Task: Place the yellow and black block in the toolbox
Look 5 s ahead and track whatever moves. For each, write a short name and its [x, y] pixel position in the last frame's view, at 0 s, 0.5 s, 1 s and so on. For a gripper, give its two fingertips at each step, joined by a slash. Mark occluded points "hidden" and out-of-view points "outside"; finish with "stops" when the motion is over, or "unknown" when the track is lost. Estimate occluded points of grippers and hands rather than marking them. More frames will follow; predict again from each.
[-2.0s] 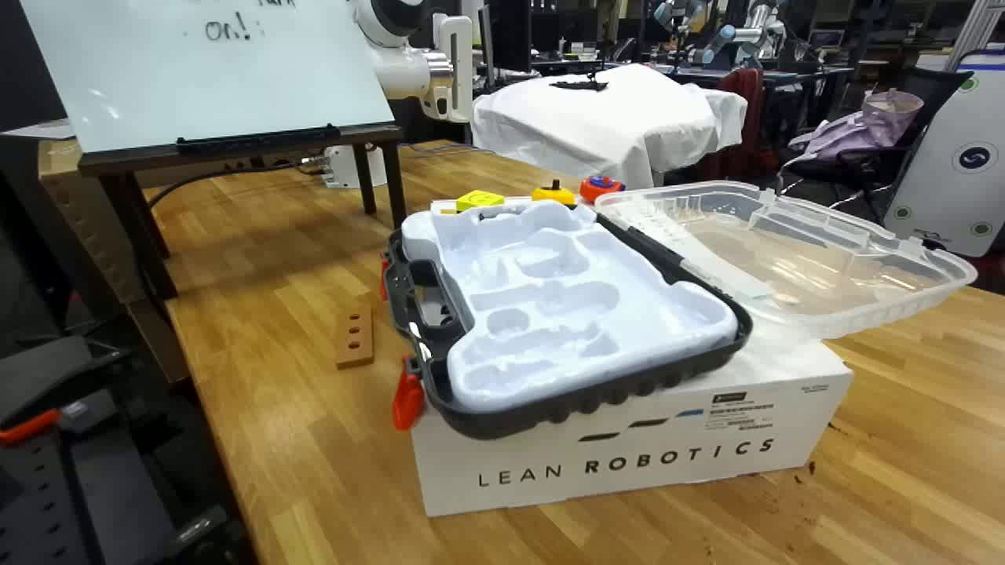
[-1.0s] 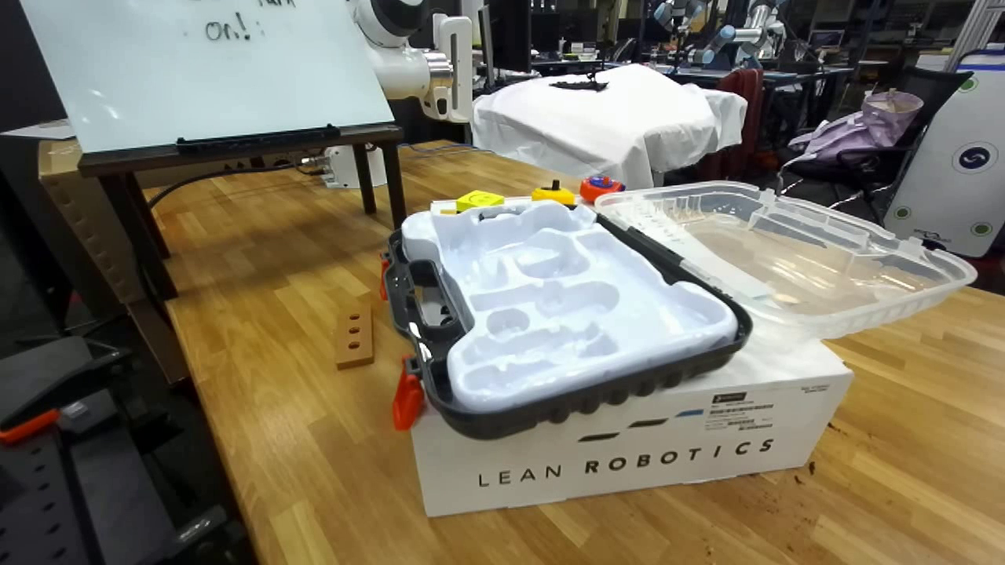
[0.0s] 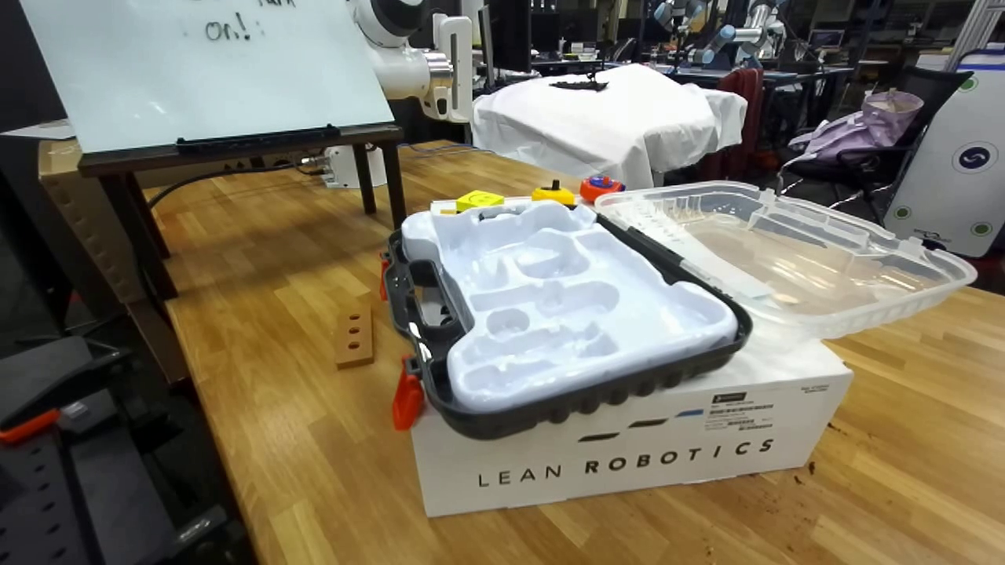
gripper: outside outside outside outside outside outside [391, 39]/[352, 38] [431, 56]/[390, 59] [431, 57]/[390, 60] [450, 96]/[408, 98] [482, 139]/[438, 135]

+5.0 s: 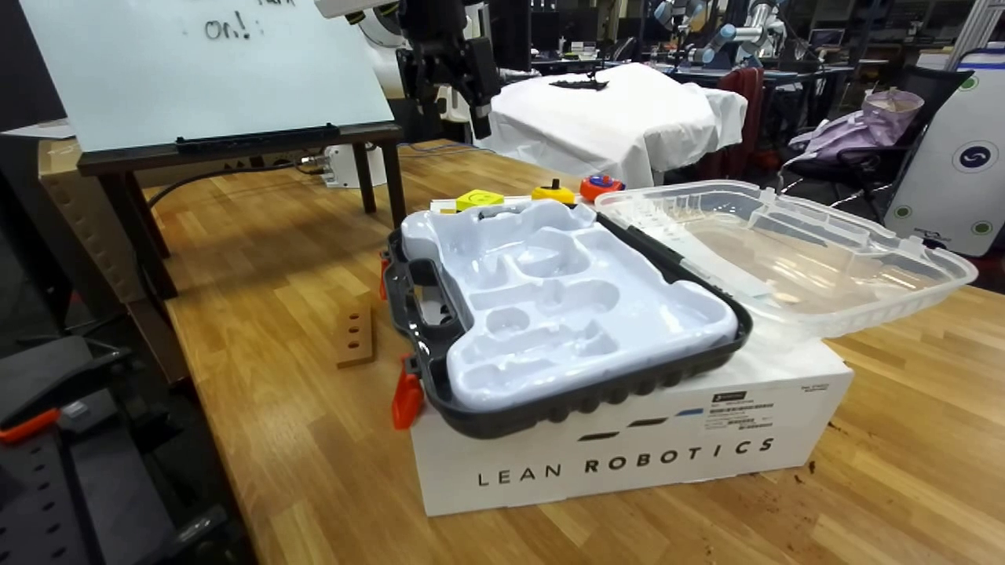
gripper: [482, 139]/[438, 135] [484, 139]/[440, 134] [479, 141]/[435, 135] [492, 186]/[449, 177] [513, 201]/[470, 192] [511, 202]/[469, 194] [510, 197]/[467, 188] [507, 204]/[464, 194] [504, 203]/[460, 191] [500, 206]/[457, 193] [497, 208]/[457, 195]

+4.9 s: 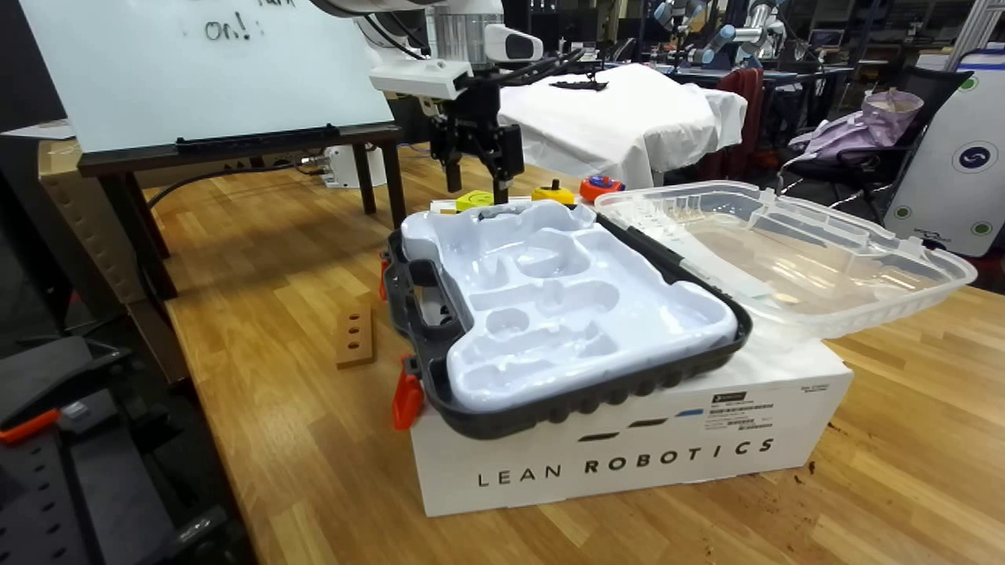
yellow and black block: [477, 204] [475, 203] [477, 186] [480, 162] [499, 167] [521, 180] [532, 195] [537, 216] [539, 237] [546, 243] [564, 241]
gripper: [499, 206]/[456, 192] [489, 212]/[464, 203] [490, 198]/[466, 190] [491, 163]/[467, 156] [529, 171]/[508, 160] [531, 190]/[514, 176] [539, 206]/[524, 191] [543, 223]/[529, 207] [537, 253]/[528, 234] [543, 258]/[536, 238] [566, 255]/[559, 235]

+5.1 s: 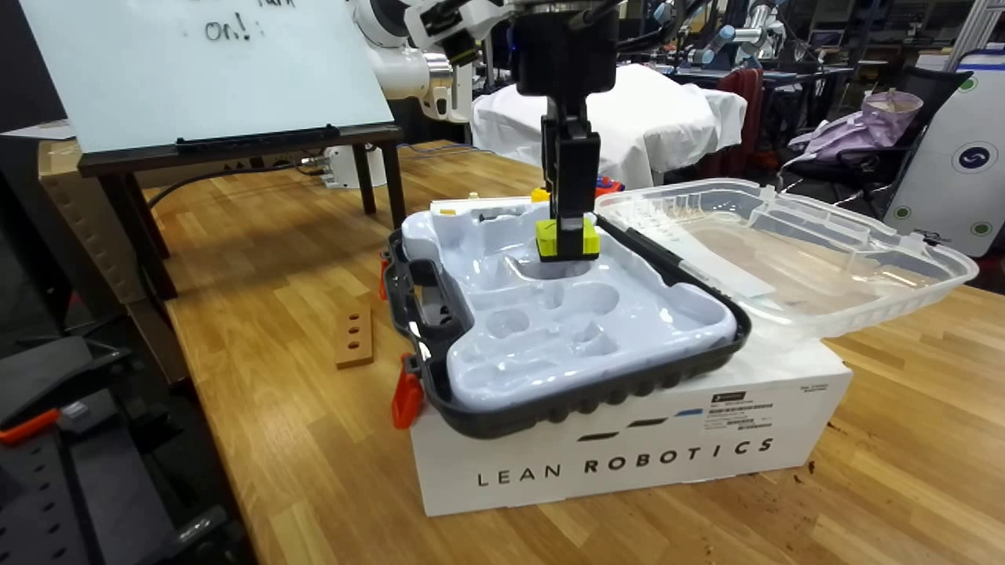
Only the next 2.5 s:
yellow and black block: [567, 240] [567, 240] [557, 250] [552, 245] stops
gripper: [567, 255]/[559, 234] [567, 255]/[560, 235] [562, 260]/[551, 228] [535, 234]/[527, 204] [478, 171]/[478, 145] [404, 151]/[407, 115]

